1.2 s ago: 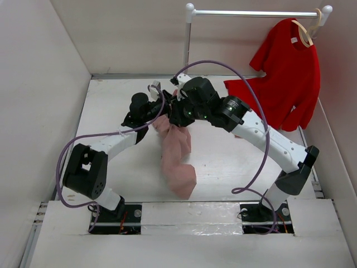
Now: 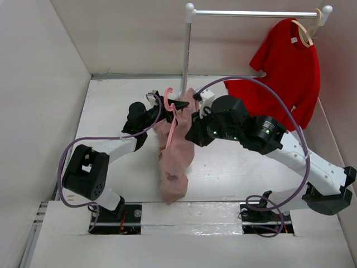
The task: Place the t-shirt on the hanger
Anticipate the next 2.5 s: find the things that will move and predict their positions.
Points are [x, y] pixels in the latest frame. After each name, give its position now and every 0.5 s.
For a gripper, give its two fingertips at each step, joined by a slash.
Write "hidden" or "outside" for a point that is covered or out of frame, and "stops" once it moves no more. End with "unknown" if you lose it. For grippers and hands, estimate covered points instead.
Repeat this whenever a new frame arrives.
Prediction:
robot's right gripper: [185, 137]/[185, 137] [165, 149]/[172, 143] [166, 146]/[166, 146] [166, 127]/[166, 127] [164, 120]/[168, 118] [169, 124]/[181, 119]

